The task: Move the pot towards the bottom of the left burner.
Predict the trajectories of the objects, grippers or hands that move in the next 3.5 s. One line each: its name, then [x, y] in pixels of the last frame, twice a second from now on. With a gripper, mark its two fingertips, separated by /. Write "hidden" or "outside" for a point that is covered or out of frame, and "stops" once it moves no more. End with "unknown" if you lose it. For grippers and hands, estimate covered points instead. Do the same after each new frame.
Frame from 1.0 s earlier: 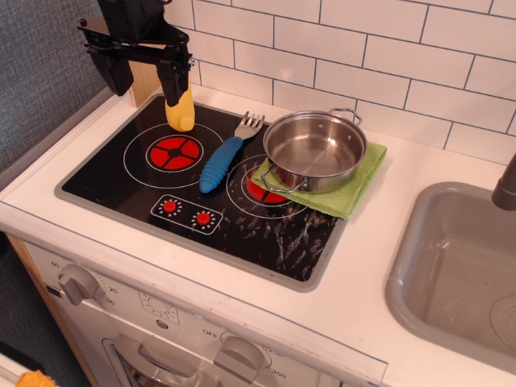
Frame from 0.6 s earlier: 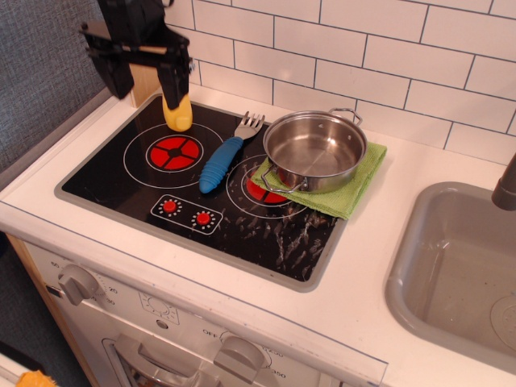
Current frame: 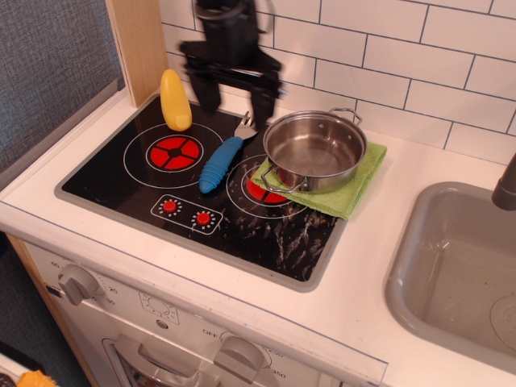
steel pot: [314, 152] [314, 152] [316, 147] [239, 119] [123, 126] [100, 142] [112, 152] [121, 160]
black robot gripper: [210, 113]/[260, 129] [247, 146]/[280, 156] [263, 142]/[275, 147] [189, 126]/[202, 132] [75, 137]/[90, 144] [44, 133]/[70, 140] [47, 112]/[87, 120] [48, 95]/[101, 103]

